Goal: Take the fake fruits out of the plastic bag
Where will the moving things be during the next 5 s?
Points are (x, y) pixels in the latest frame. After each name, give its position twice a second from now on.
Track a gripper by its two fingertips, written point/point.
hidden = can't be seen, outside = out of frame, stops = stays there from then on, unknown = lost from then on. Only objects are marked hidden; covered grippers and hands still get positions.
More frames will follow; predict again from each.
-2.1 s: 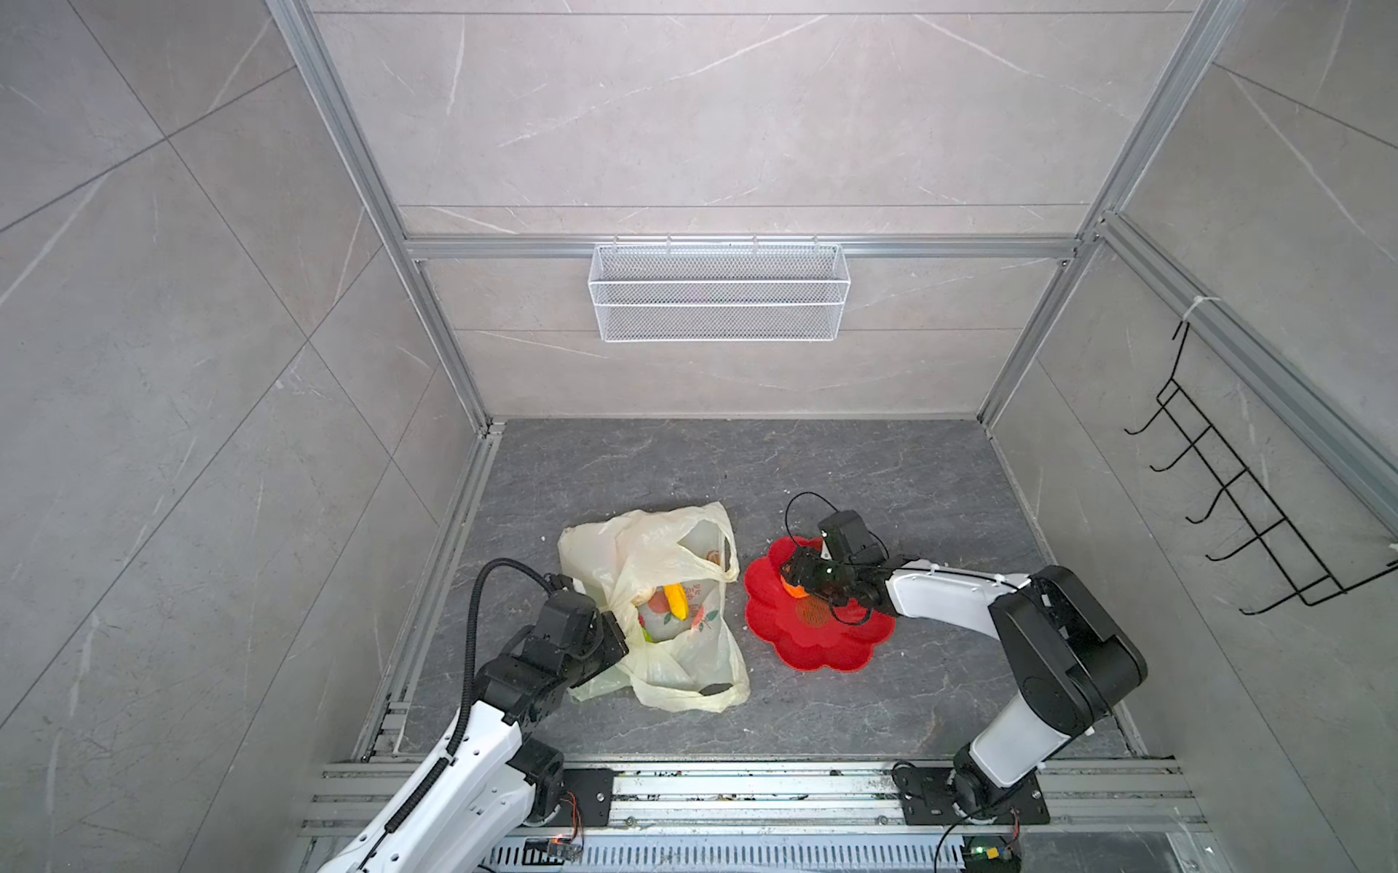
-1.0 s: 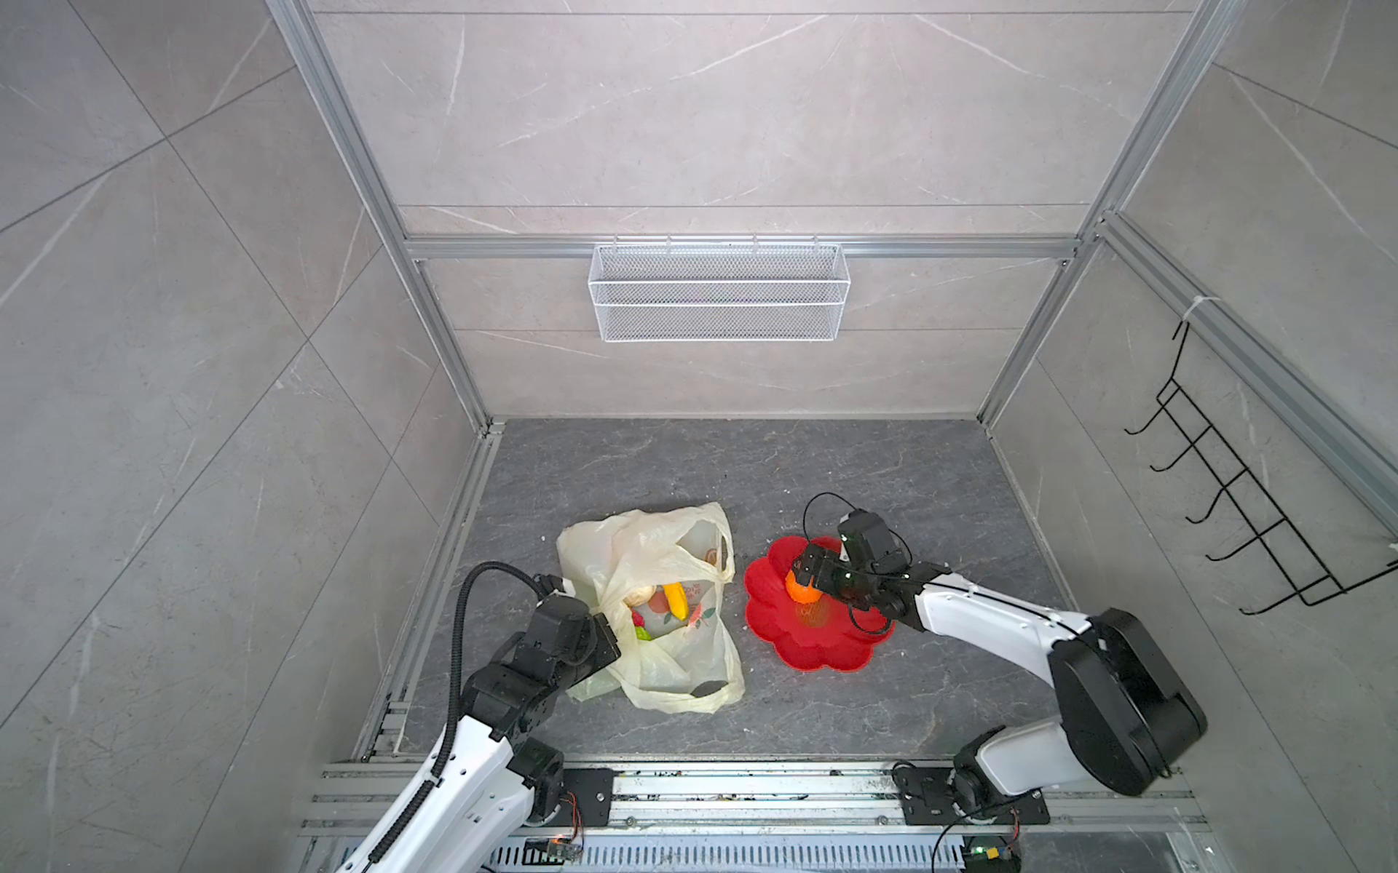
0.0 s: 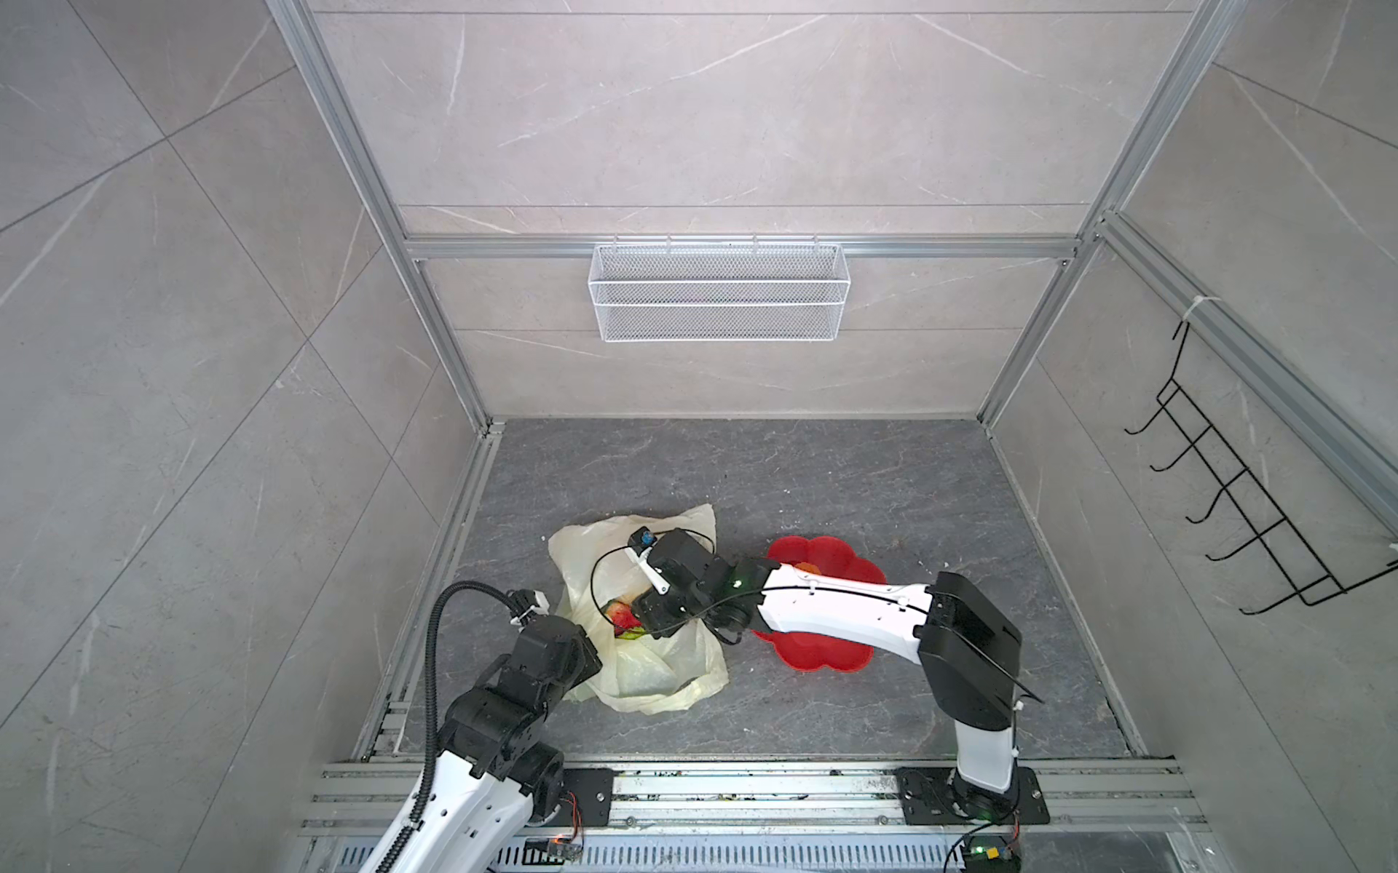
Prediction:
round beige fruit: hidden hidden hidden hidden hidden hidden hidden (727, 601) (797, 576) hidden hidden
robot's right gripper: (634, 612)/(662, 587) (616, 596)/(655, 565) (611, 596)/(645, 569) (616, 610)/(651, 582) (618, 605)/(649, 581) (637, 597)/(667, 574) (656, 625)/(682, 600) (707, 627)/(733, 603) (783, 589)/(817, 578) (834, 581)/(870, 582) (826, 583)/(862, 584)

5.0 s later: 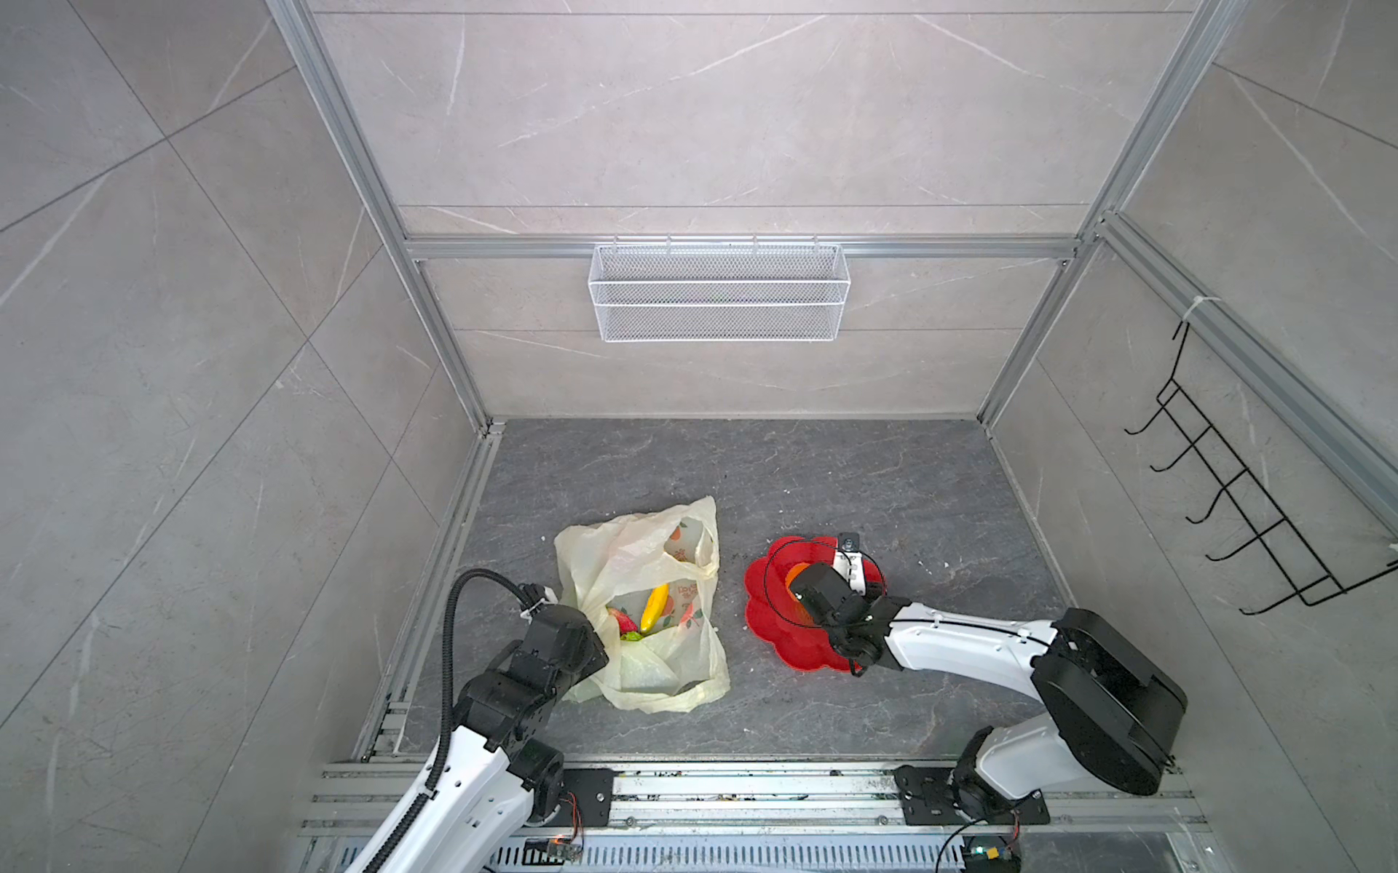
red-yellow apple: hidden hidden hidden hidden hidden hidden hidden (614, 560) (614, 559) hidden (714, 570)
robot's right gripper: (826, 583)/(862, 584) (812, 582)/(856, 583) (816, 573)/(862, 576) (693, 604)/(729, 589) (621, 599)/(654, 592) (616, 564)/(648, 577) (603, 549)/(635, 573) (602, 541)/(631, 565) (610, 544)/(638, 561) (636, 579)/(669, 584) (682, 590)/(715, 586)

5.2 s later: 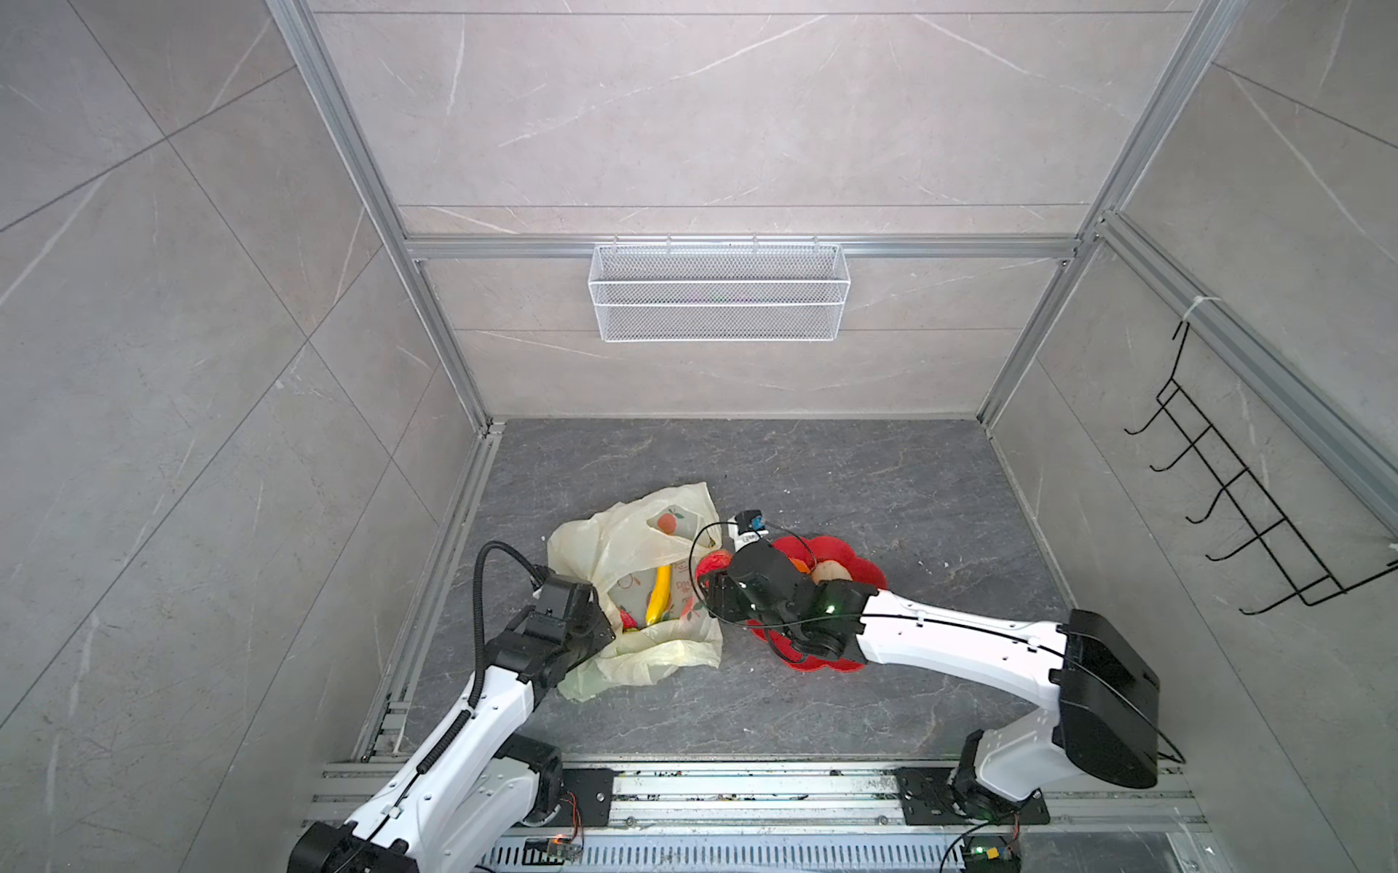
pale yellow plastic bag: (636, 591) (636, 591) (636, 591) (635, 592) (634, 593) (633, 594) (633, 594) (633, 594) (633, 607) (630, 624) (626, 626)
red-yellow apple: (714, 570) hidden hidden hidden hidden hidden hidden hidden hidden (813, 624) hidden
robot's left gripper: (600, 626)/(600, 626) (599, 625)/(599, 625) (598, 626)/(598, 626) (597, 627)/(597, 627) (596, 629)/(596, 629) (596, 631)/(596, 631) (597, 631)/(597, 631) (599, 632)/(599, 632) (586, 638)/(586, 638) (552, 650)/(552, 650) (539, 663)/(539, 663)
robot's right gripper: (701, 580)/(736, 573) (772, 598)/(808, 589) (804, 625)/(840, 616) (809, 622)/(845, 616) (804, 623)/(843, 615) (791, 622)/(839, 613) (776, 602)/(827, 591) (703, 600)/(742, 586) (640, 632)/(668, 616) (629, 672)/(657, 650) (636, 646)/(665, 626)

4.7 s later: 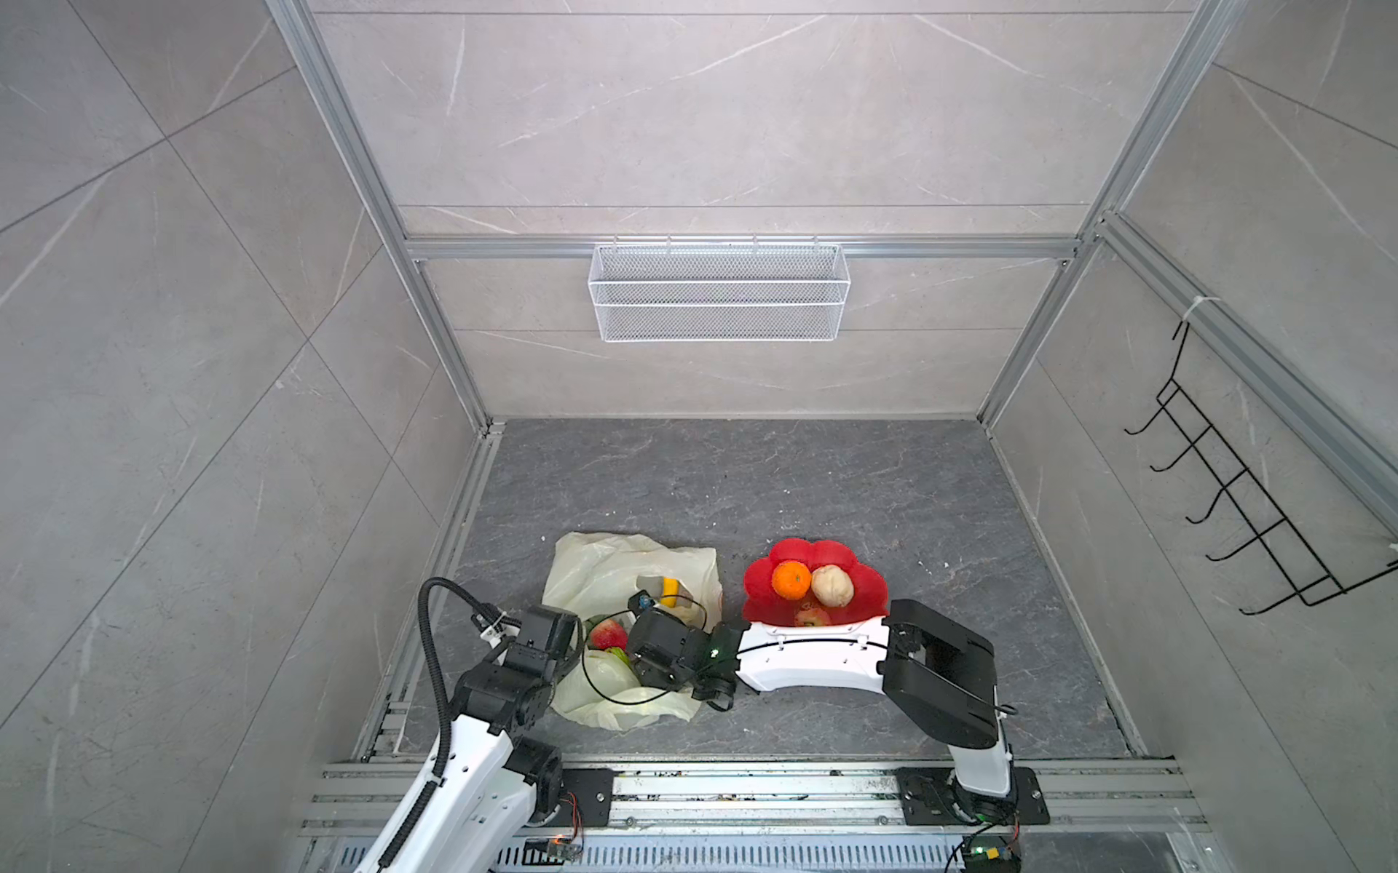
robot's left gripper: (546, 659)/(546, 659) (540, 664)/(540, 664) (541, 666)/(542, 666) (544, 669)/(545, 667) (544, 668)/(546, 666) (550, 666)/(552, 663) (581, 629)/(582, 629) stops
robot's right gripper: (638, 673)/(666, 651) (609, 631)/(640, 613) (596, 635)/(626, 618) (595, 644)/(628, 627) (615, 632)/(646, 617) (625, 640)/(651, 624) (633, 638)/(658, 621) (661, 636)/(685, 617) (716, 591)/(743, 578) (821, 586)/(849, 588) (834, 610)/(860, 620)

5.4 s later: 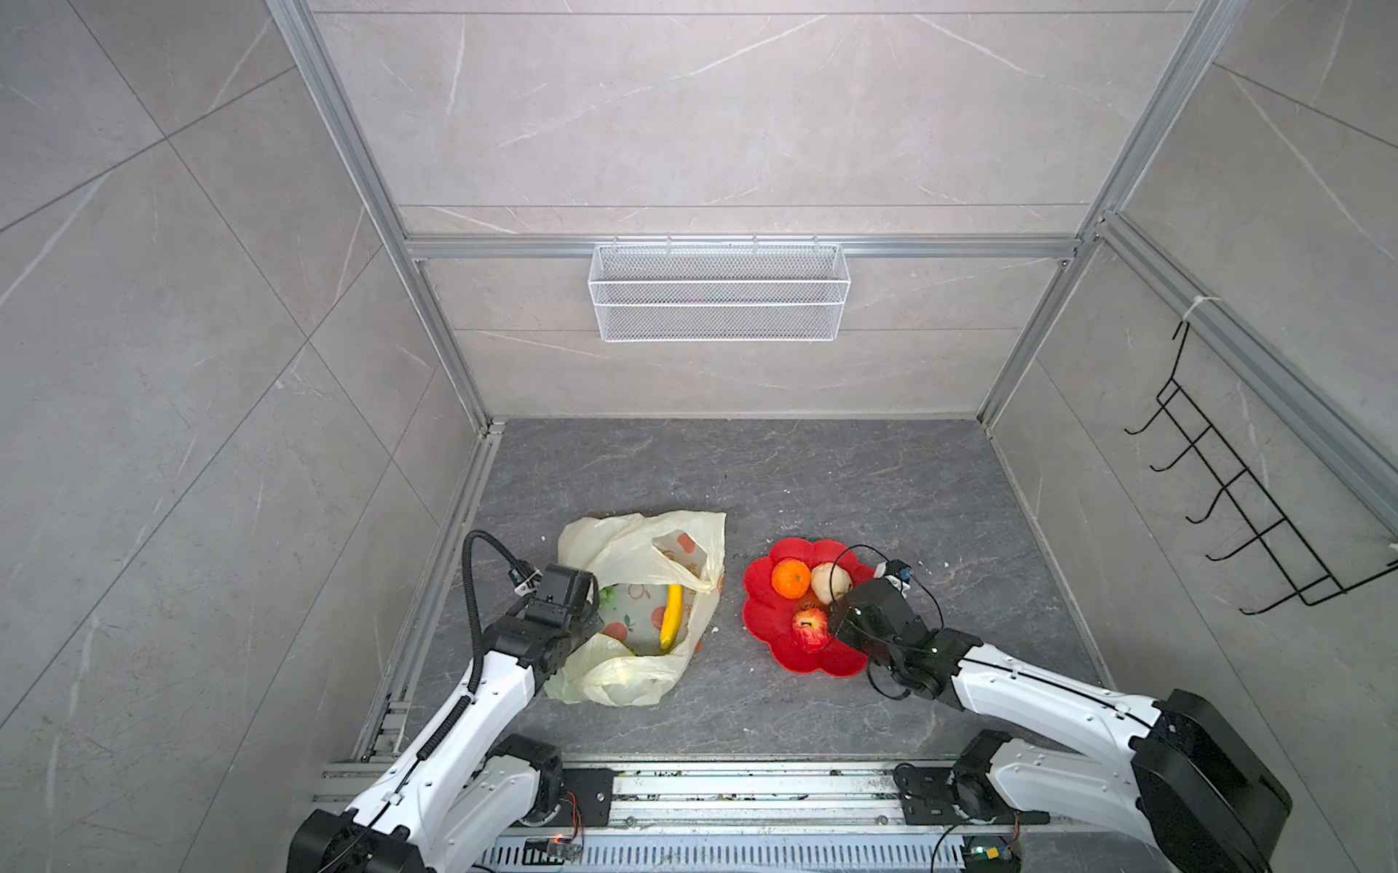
robot's left gripper: (577, 621)/(578, 620) (576, 621)/(577, 620) (576, 621)/(578, 620) (577, 621)/(579, 620) (573, 622)/(574, 620) (555, 634)/(558, 632) stops
robot's right gripper: (830, 607)/(857, 620) (834, 607)/(863, 624) (841, 601)/(877, 620) (789, 571)/(824, 574) (651, 613)/(679, 601) (611, 618)/(638, 607) (597, 582)/(628, 572) (588, 567)/(624, 559) (581, 576)/(619, 567) (589, 571)/(618, 564) (610, 587)/(640, 579)

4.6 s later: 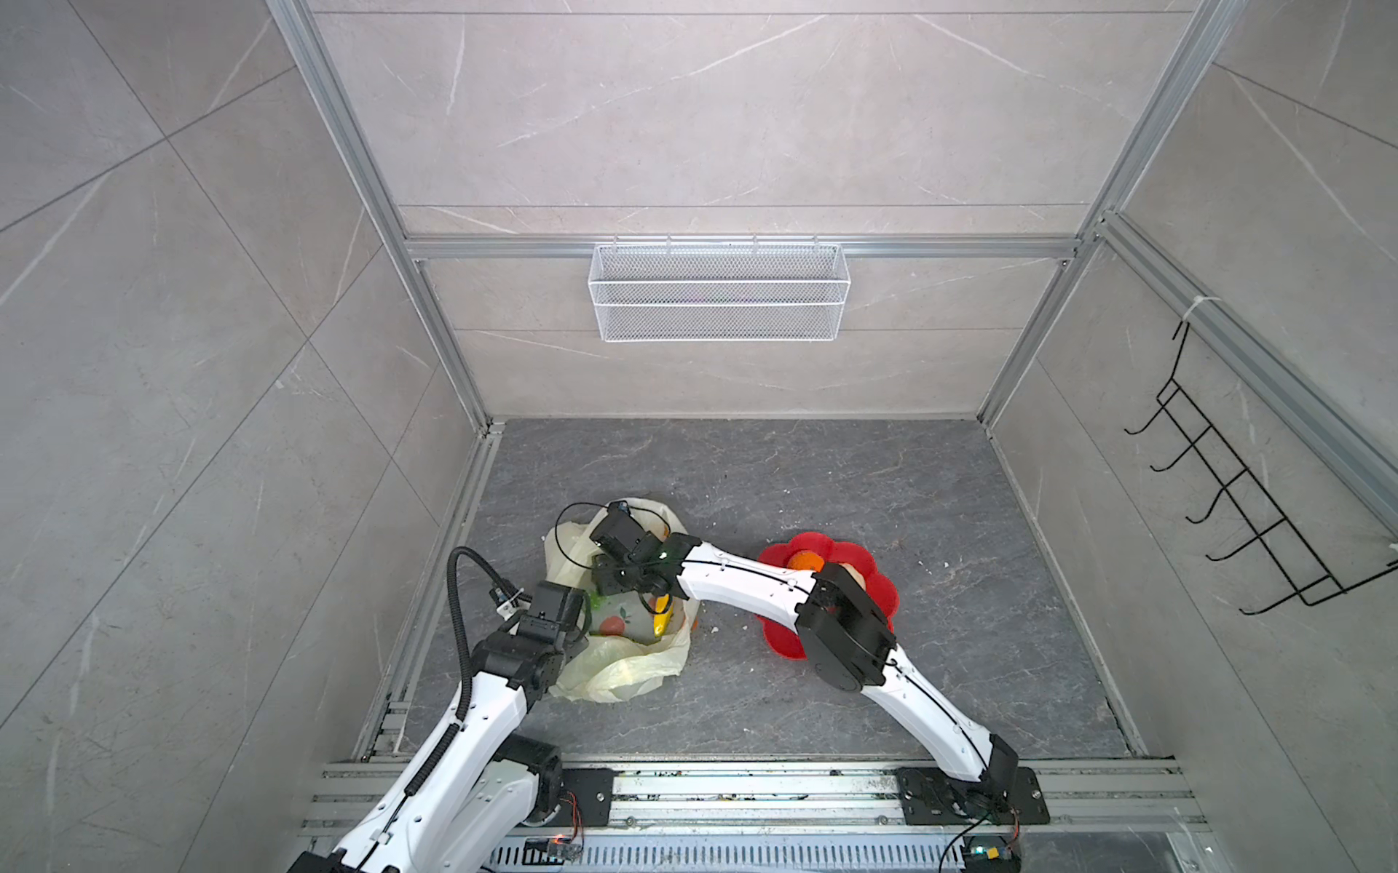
dark mangosteen: hidden hidden (671, 598) (714, 574) (767, 576) (774, 583) (777, 588) stops
robot's left gripper: (554, 643)/(556, 641) (556, 641)/(558, 639) (564, 635)/(566, 633) (569, 630)/(571, 629) (571, 631)/(573, 630) (571, 632)/(572, 631) (571, 633)/(572, 631) (571, 633)/(572, 631) (569, 632)/(571, 630) (609, 618)/(610, 618) (588, 651)/(591, 649)
robot's right gripper: (594, 574)/(624, 567) (626, 599)/(657, 590) (655, 605)/(686, 597) (702, 573)/(732, 572) (755, 573)/(785, 580) (766, 584)/(798, 591) (760, 581)/(794, 587) (762, 579)/(798, 585) (769, 576)/(804, 581) (707, 581)/(741, 572) (650, 643)/(679, 626)

